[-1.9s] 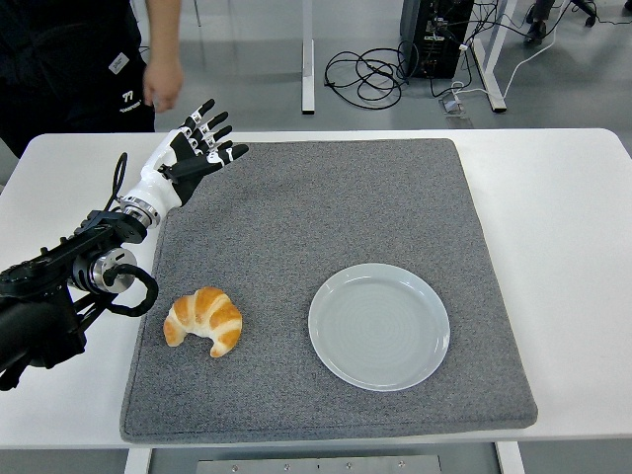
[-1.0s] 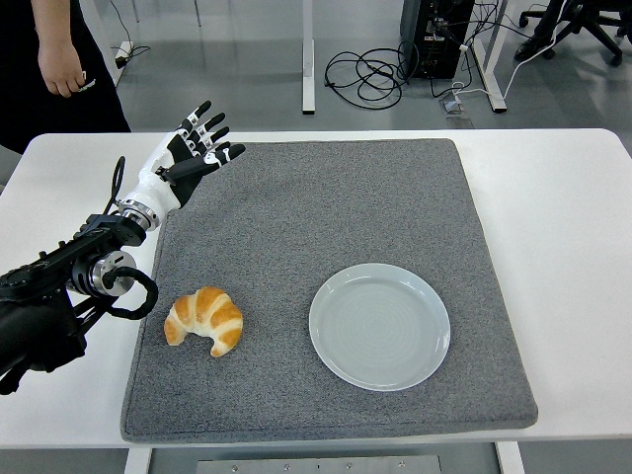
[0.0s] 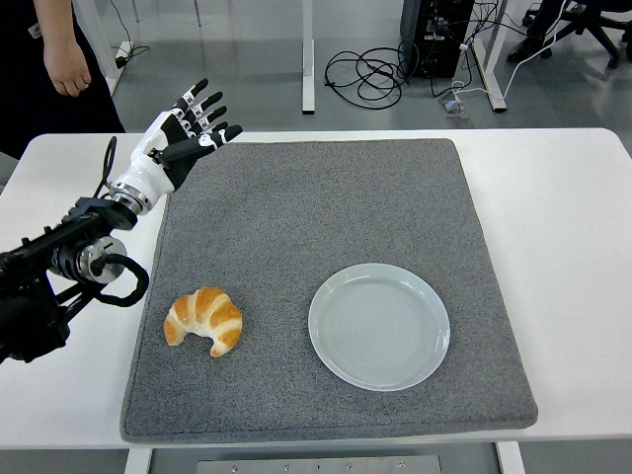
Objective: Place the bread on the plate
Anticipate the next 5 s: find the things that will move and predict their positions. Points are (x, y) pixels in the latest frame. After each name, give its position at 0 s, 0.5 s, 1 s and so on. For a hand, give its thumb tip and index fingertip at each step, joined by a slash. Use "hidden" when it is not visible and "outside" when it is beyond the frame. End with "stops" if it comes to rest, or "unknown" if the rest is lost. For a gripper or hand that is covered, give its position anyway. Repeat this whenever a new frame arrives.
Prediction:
golden croissant: (204, 319) (204, 319) (204, 319) (204, 319) (204, 319) (204, 319) (204, 319) (204, 319) (204, 319) (206, 315) (201, 297)
black and white robot hand (right): (241, 128)/(206, 80) (260, 128)/(241, 44) (245, 162)/(261, 54) (209, 240)/(256, 137) (195, 306)/(246, 214) (197, 341)/(244, 253) (204, 347)/(247, 261) (208, 351)/(250, 265) (210, 352)/(252, 268) (213, 338)/(246, 292) (208, 317)/(235, 285)
human hand (left): (60, 93)/(75, 96) (52, 91)/(66, 94) (59, 84)/(72, 88) (62, 85)/(76, 89) (60, 89)/(75, 93) (36, 82)/(56, 96) (13, 96)/(32, 106) (36, 106)/(50, 108) (42, 94)/(56, 98) stops

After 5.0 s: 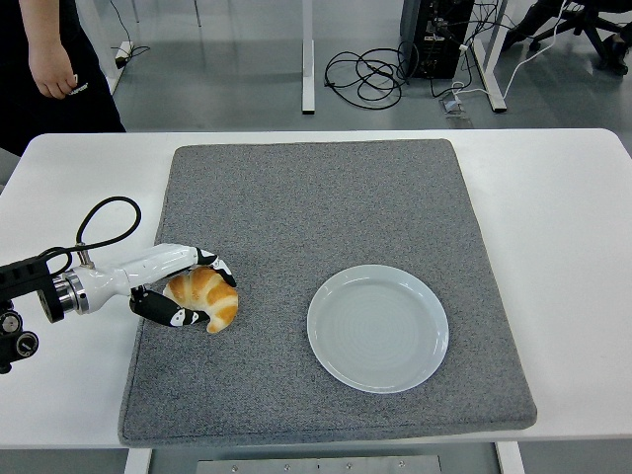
golden croissant: (201, 297) (206, 261) (222, 213) (268, 189) (368, 172) (414, 237) (410, 283) (394, 301) (386, 305) (381, 308) (379, 306)
black and white robot hand (right): (208, 317)/(235, 285) (213, 281)/(241, 251) (228, 235)/(260, 205) (272, 211)/(306, 185) (369, 194)/(407, 169) (413, 257)/(452, 236) (410, 302)/(447, 281) (395, 321)/(428, 299) (388, 325)/(420, 302) (384, 328)/(417, 301) (383, 324)/(428, 276)
human hand (left): (45, 94)/(60, 99) (47, 94)/(61, 98) (47, 95)/(62, 99) (48, 95)/(63, 100) (47, 94)/(62, 99) (48, 95)/(63, 99) (50, 96)/(64, 99) (52, 95)/(66, 98) (59, 93)/(73, 96) (62, 92)/(76, 95) (57, 92)/(71, 96)

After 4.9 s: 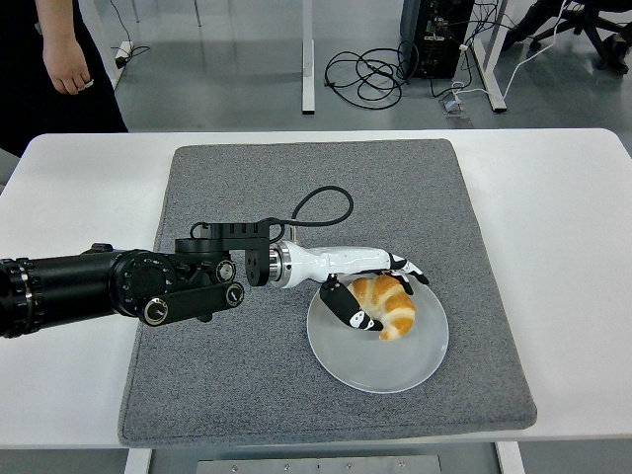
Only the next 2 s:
black and white robot hand (right): (382, 328)/(428, 282) (386, 297)/(431, 236) (375, 241)/(404, 165) (329, 159)/(324, 79) (287, 116)/(268, 44)
human hand (left): (60, 92)/(74, 95) (37, 90)/(47, 101) (39, 95)/(50, 105) (53, 103)/(67, 105) (39, 100)/(54, 104)

